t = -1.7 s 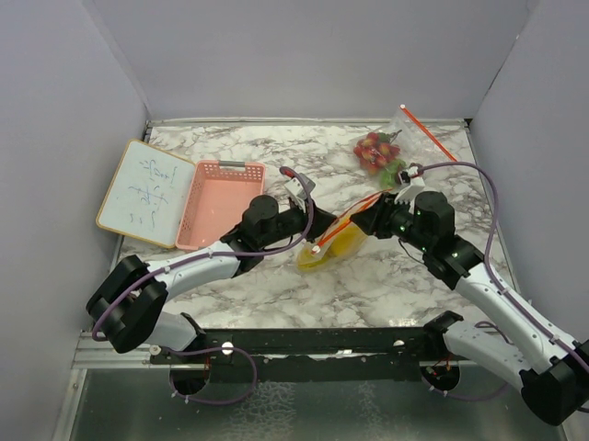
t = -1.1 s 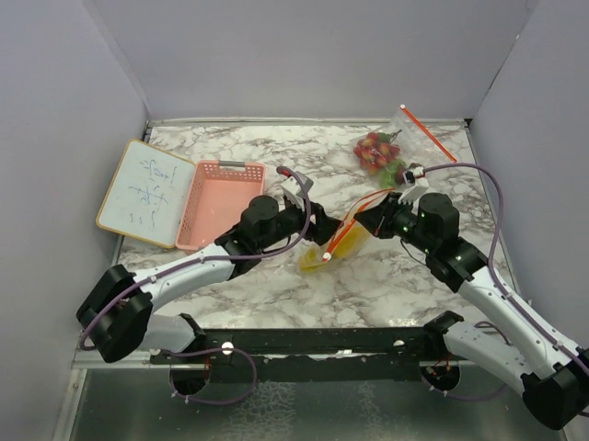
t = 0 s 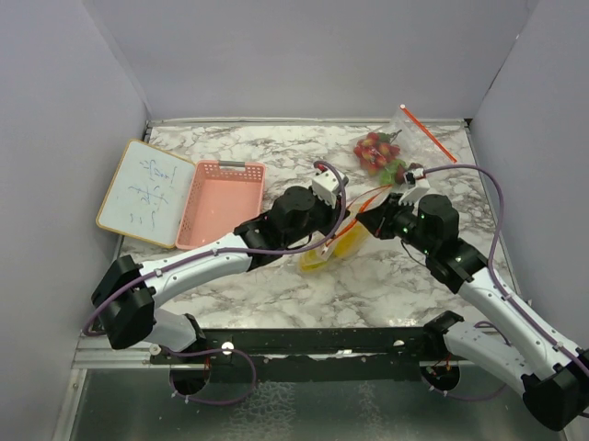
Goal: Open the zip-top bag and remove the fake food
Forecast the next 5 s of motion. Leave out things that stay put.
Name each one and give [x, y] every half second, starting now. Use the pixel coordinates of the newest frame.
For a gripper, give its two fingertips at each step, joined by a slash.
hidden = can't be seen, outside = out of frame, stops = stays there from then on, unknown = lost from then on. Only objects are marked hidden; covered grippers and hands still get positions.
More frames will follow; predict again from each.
clear zip-top bag with orange zipper: [341, 235] [341, 235] [342, 235] [343, 235] [361, 225] [366, 223] [355, 230] [344, 237] [346, 239] [353, 237] [360, 233]
yellow fake banana: [341, 245] [341, 246] [342, 247] [342, 247] [366, 237] [374, 227] [359, 224] [345, 220] [349, 221] [356, 222] [361, 221]
orange-yellow oval fake fruit: [346, 242] hidden hidden hidden [380, 226] [372, 227] [359, 228] [346, 229] [351, 231] hidden hidden
small greenish-yellow fake fruit: [312, 261] [312, 262] [313, 262] [314, 263] [344, 259] [365, 255] [365, 252] [366, 248] [369, 247] [372, 246] [376, 246]
robot's left gripper: [349, 212]/[349, 212] [353, 217]/[353, 217] [357, 222]/[357, 222] [358, 223]/[358, 223] [357, 209]/[357, 209] [346, 202]/[346, 202] [300, 220]/[321, 223] [316, 218]/[316, 218] [331, 243]/[331, 243] [343, 235]/[347, 237] [341, 228]/[366, 232]
robot's right gripper: [358, 214]/[359, 214] [354, 213]/[368, 215] [365, 212]/[377, 215] [370, 214]/[372, 214] [375, 209]/[375, 209] [367, 169]/[368, 169] [348, 220]/[348, 220] [338, 223]/[338, 223] [339, 218]/[339, 218] [343, 217]/[343, 217] [351, 213]/[352, 213]

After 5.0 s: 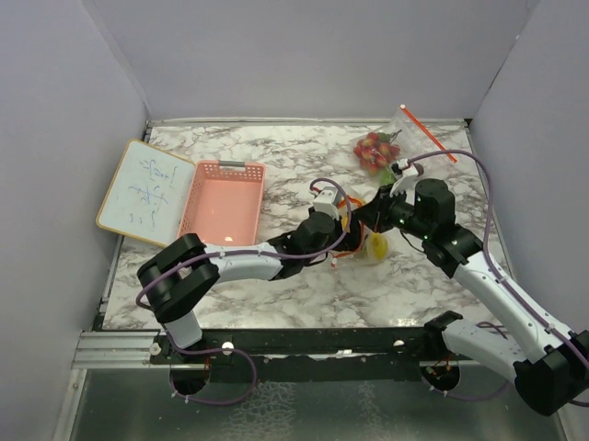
clear zip-top bag with orange zipper: [360, 232] [360, 230] [361, 229] [362, 229] [359, 223] [356, 218] [355, 215] [343, 217] [328, 219] [324, 222] [320, 228]
yellow fake banana: [361, 220] [364, 219] [367, 217] [369, 218] [365, 212] [362, 207] [359, 201] [347, 202] [332, 204] [326, 206] [322, 210]
orange-yellow oval fake fruit: hidden hidden hidden hidden hidden [363, 213] [363, 208] [351, 210] [337, 212] [328, 219] [321, 226]
small greenish-yellow fake fruit: [376, 246] [375, 249] [375, 251] [381, 252] hidden hidden hidden hidden [351, 213] [348, 221] [346, 228]
robot's left gripper: [341, 228]/[366, 232] [343, 228]/[357, 232] [336, 223]/[363, 234] [343, 229]/[368, 231] [345, 232]/[367, 226] [343, 229]/[364, 222] [350, 221]/[361, 217] [335, 229]/[344, 226] [322, 231]/[335, 228] [316, 238]/[328, 236] [304, 247]/[318, 245]
robot's right gripper: [351, 213]/[352, 213] [349, 221]/[349, 221] [347, 224]/[347, 224] [347, 236]/[347, 235] [349, 246]/[349, 246] [349, 250]/[349, 250] [349, 251]/[350, 250] [347, 235]/[347, 235] [347, 225]/[365, 219] [346, 228]/[368, 224] [346, 210]/[361, 209]

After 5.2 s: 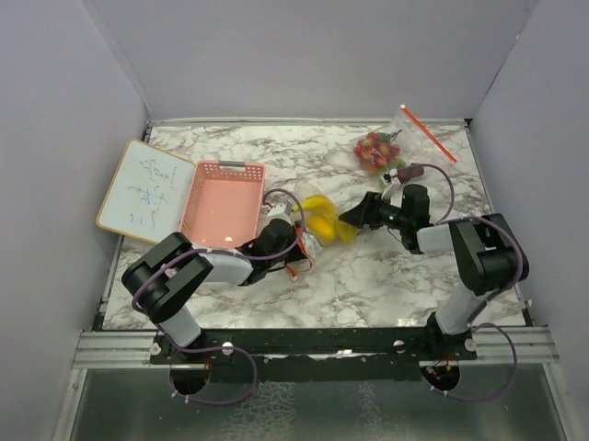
clear zip-top bag with orange zipper: [319, 229] [315, 228] [315, 229] [316, 234] [320, 233] [312, 238] [307, 240] [301, 242] [296, 240] [291, 236] [289, 237]
yellow fake banana: [321, 210] [317, 210] [321, 210] [324, 218] [329, 226] [327, 229] [322, 230] [315, 230] [310, 228] [305, 224] [303, 227]
orange-yellow oval fake fruit: [320, 227] [315, 224] [315, 224] [316, 231] [315, 237] [312, 239] [308, 239] [304, 239] [300, 236] [297, 230] [293, 232]
small greenish-yellow fake fruit: [346, 230] [339, 232] [337, 238] [333, 251] [321, 261] [309, 266] [303, 269] [300, 270] [295, 269] [288, 266] [286, 266]
robot's left gripper: [302, 246]/[316, 245] [298, 244]/[312, 242] [293, 241]/[314, 237] [297, 245]/[302, 244] [292, 246]/[306, 244] [291, 247]/[303, 245] [289, 248]/[298, 248] [294, 254]/[294, 254] [287, 246]/[287, 246] [284, 242]/[291, 242] [270, 248]/[289, 243]
robot's right gripper: [339, 217]/[350, 216] [340, 223]/[340, 223] [355, 215]/[356, 215] [359, 228]/[360, 228] [369, 221]/[370, 221] [365, 234]/[365, 234] [363, 239]/[364, 239] [363, 239]/[363, 239] [365, 237]/[365, 237] [366, 234]/[366, 234] [360, 236]/[360, 236]

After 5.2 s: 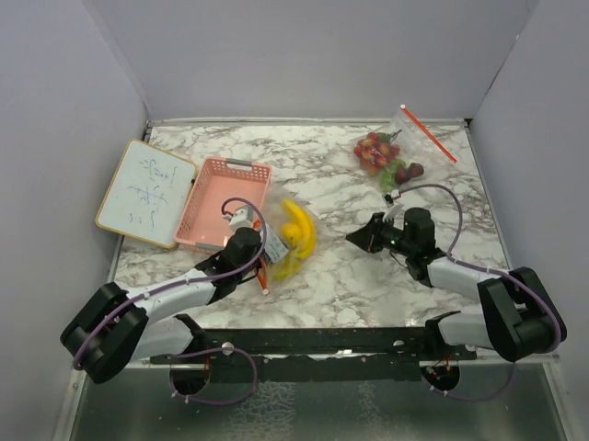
clear zip-top bag with orange zipper: [288, 238] [309, 240] [329, 249] [331, 250] [331, 248] [330, 246] [333, 247] [336, 248] [339, 249] [341, 251] [342, 253]
yellow fake banana: [302, 228] [328, 237] [354, 248] [358, 248] [355, 247] [353, 246] [352, 246] [353, 246] [354, 246] [355, 248] [357, 252]
orange-yellow oval fake fruit: [291, 232] [313, 234] [335, 241] [333, 241] [332, 239] [330, 238] [330, 237] [329, 238] [331, 239] [332, 238] [335, 234]
small greenish-yellow fake fruit: [286, 266] [302, 270] [318, 275] [318, 275] [322, 269] [325, 262] [326, 262] [330, 261] [335, 261] [340, 261] [344, 260]
robot's left gripper: [273, 250]/[285, 246] [301, 247]/[311, 246] [317, 256]/[336, 258] [308, 255]/[325, 252] [314, 249]/[319, 248] [296, 247]/[318, 247] [304, 244]/[321, 246] [314, 260]/[327, 265] [323, 268]/[328, 270] [319, 263]/[335, 270] [327, 262]/[344, 271]
robot's right gripper: [347, 236]/[347, 236] [339, 225]/[341, 225] [345, 224]/[348, 223] [345, 238]/[347, 237] [338, 241]/[341, 240] [339, 243]/[341, 242] [340, 244]/[342, 243] [340, 245]/[343, 244] [341, 244]/[344, 243] [342, 244]/[344, 243] [335, 243]/[337, 243]

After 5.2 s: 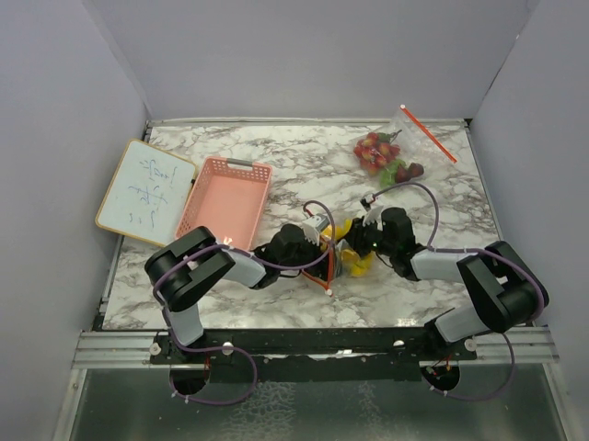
clear zip-top bag with orange zipper: [343, 254] [343, 252] [333, 248] [325, 247] [312, 247] [305, 246] [307, 245] [318, 245] [328, 246] [333, 246] [334, 245]
yellow fake banana: [358, 254] [359, 254] [346, 257] [335, 260] [321, 261] [312, 261] [315, 260] [331, 259] [344, 258] stops
orange-yellow oval fake fruit: [336, 232] [333, 234] [327, 239] [325, 242] [312, 241] [307, 237] [315, 232] [327, 230] [338, 229] stops
small greenish-yellow fake fruit: [346, 260] [344, 260] [316, 247] [298, 239] [284, 237] [277, 235] [281, 237] [295, 242] [310, 246] [321, 245] [326, 244]
robot's left gripper: [332, 262]/[347, 271] [333, 264]/[344, 270] [311, 253]/[324, 258] [288, 248]/[303, 251] [267, 245]/[284, 247] [259, 237]/[261, 237] [263, 237]/[271, 237] [290, 240]/[297, 241] [288, 232]/[311, 237] [294, 242]/[315, 248] [305, 238]/[321, 242]
robot's right gripper: [335, 244]/[337, 243] [335, 244]/[337, 243] [337, 246]/[338, 246] [340, 246]/[340, 246] [344, 248]/[345, 248] [344, 249]/[345, 249] [342, 245]/[344, 244] [346, 240]/[348, 240] stops

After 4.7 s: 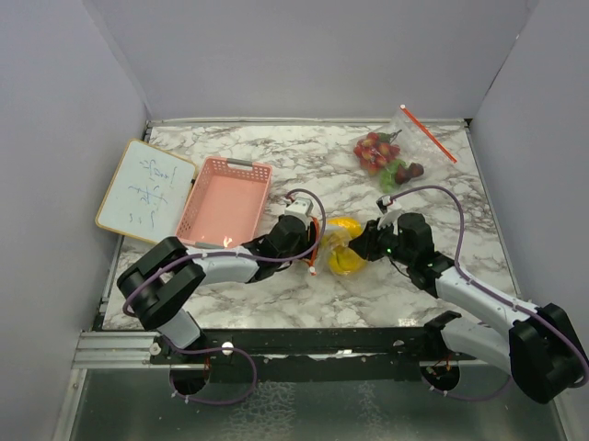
small greenish-yellow fake fruit: [327, 244] [324, 244] [315, 247] [302, 255] [305, 252] [308, 249] [311, 247] [311, 248] hidden hidden hidden
robot's left gripper: [302, 239]/[319, 244] [305, 238]/[319, 242] [295, 244]/[305, 246] [289, 244]/[291, 244] [277, 253]/[296, 258] [285, 239]/[308, 252] [307, 245]/[319, 255] [302, 250]/[312, 258] [287, 240]/[299, 247] [243, 212]/[258, 213] [215, 205]/[244, 200]

